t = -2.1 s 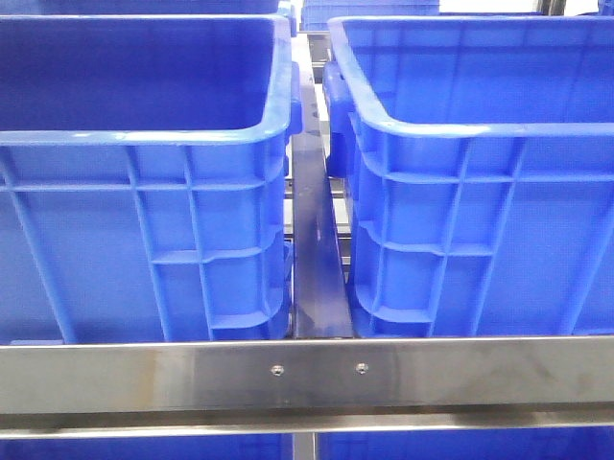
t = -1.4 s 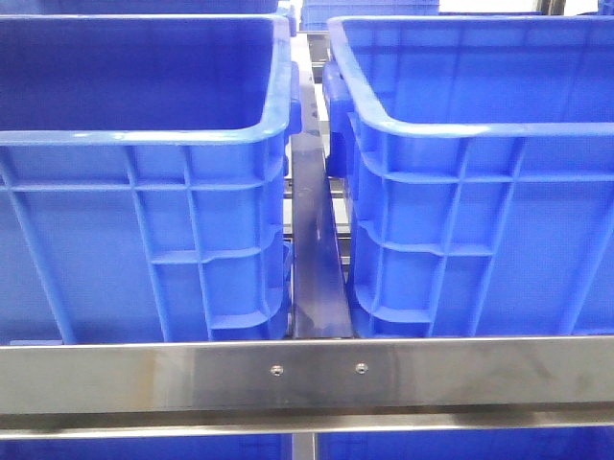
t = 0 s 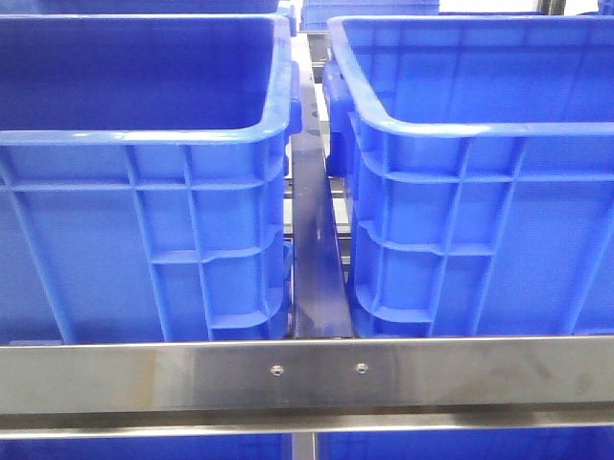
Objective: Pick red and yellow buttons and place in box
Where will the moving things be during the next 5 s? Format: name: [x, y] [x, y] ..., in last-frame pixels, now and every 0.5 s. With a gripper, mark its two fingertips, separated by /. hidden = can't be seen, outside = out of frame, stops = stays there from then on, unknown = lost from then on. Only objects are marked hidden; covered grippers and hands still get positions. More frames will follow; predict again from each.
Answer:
red push button: hidden hidden hidden hidden hidden hidden [21, 149] [81, 34] [252, 30] [277, 30] [302, 30]
left gripper: outside outside outside [0, 134]/[32, 126] [0, 156]/[28, 150] [0, 178]/[25, 174] [0, 167]/[25, 161] [52, 65]/[92, 46] [211, 66]/[257, 46] [234, 67]/[280, 47] [257, 69]/[302, 47]

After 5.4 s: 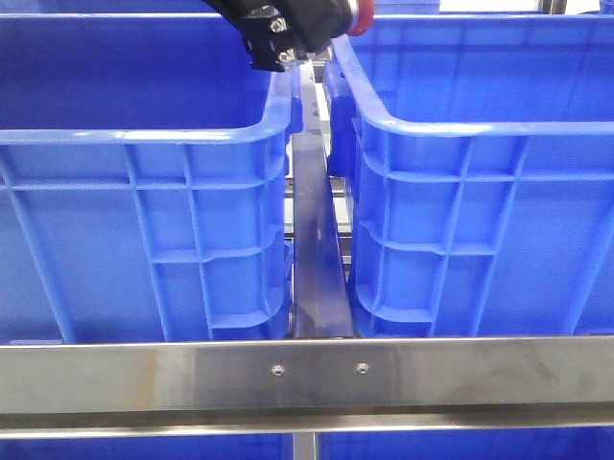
red push button: [321, 30] [322, 29] [323, 28] [323, 27] [324, 26] [327, 24] [323, 13] [318, 7] hidden [508, 58] [517, 100]
left gripper: [275, 70]/[320, 48] [276, 69]/[321, 47] [277, 69]/[322, 47] [278, 68]/[322, 46] [279, 67]/[323, 45] [281, 66]/[326, 43] [280, 54]/[328, 33] [269, 47]/[347, 32] [253, 40]/[351, 34] stops
right gripper: outside outside outside outside [387, 33]/[391, 0] [350, 36]/[355, 0] [338, 24]/[342, 0] [334, 15]/[338, 0] outside [490, 24]/[519, 28] [498, 79]/[527, 83]

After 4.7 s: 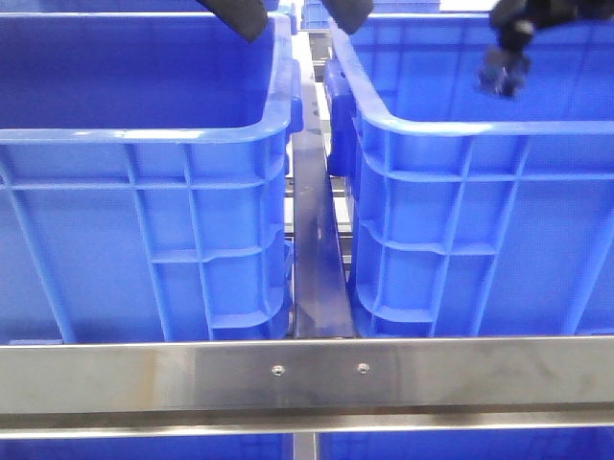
red push button: [508, 58] [511, 109] [498, 127] [495, 139] hidden hidden hidden hidden hidden hidden hidden
left gripper: [253, 40]/[351, 34] [256, 37]/[354, 29] [256, 35]/[355, 27] [256, 34]/[355, 27] [257, 34]/[356, 26] [254, 30]/[353, 23] [94, 27]/[195, 11] [55, 128]/[156, 117] [60, 163]/[144, 155] [65, 175]/[129, 169] [95, 170]/[143, 165]
right gripper: [490, 24]/[519, 28] [492, 86]/[522, 90] [478, 101]/[510, 105] [471, 110]/[507, 113] [461, 101]/[505, 105] [513, 34]/[553, 37] outside outside outside outside outside

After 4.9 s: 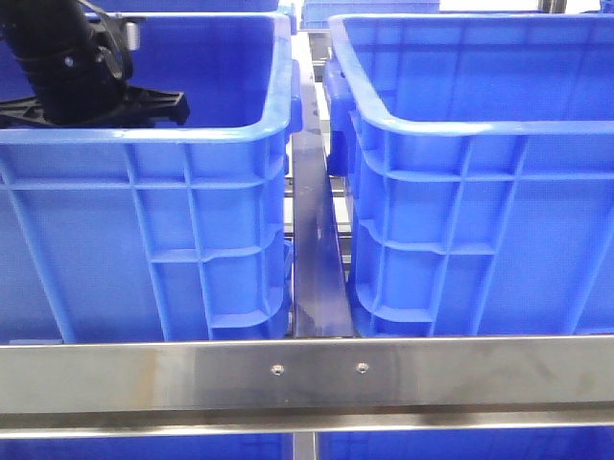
yellow push button: hidden hidden [370, 7] [381, 7] [381, 7] [380, 4] [380, 1] [498, 4] [575, 59] [590, 119] [584, 137]
left gripper: [69, 184]/[117, 180] [200, 115]/[247, 103] [331, 45]/[376, 26] [341, 45]/[387, 28] [341, 45]/[387, 28] [327, 36]/[396, 36] [309, 25]/[407, 46] [302, 26]/[405, 53] [303, 22]/[408, 48] [307, 15]/[412, 41] [307, 11]/[410, 39]
right gripper: outside outside outside [501, 9]/[505, 0] outside outside outside outside outside [575, 92]/[611, 96] [565, 112]/[602, 113]

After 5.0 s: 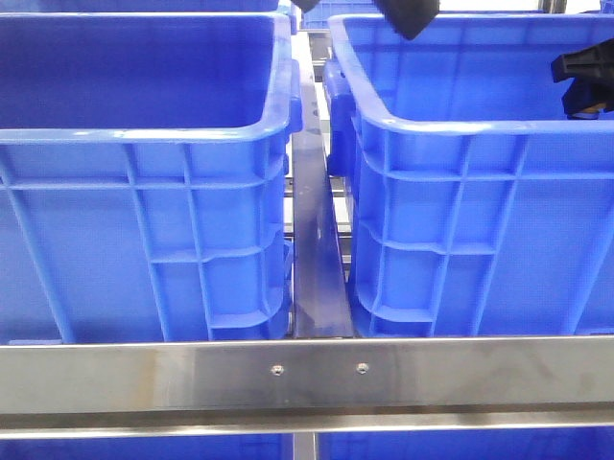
left gripper: [307, 11]/[410, 39] [307, 11]/[410, 39] [309, 9]/[412, 36] [315, 1]/[419, 24] outside outside outside outside outside outside outside
right gripper: [565, 112]/[602, 113] [558, 96]/[611, 95] [585, 12]/[612, 13] outside outside outside outside outside outside outside outside

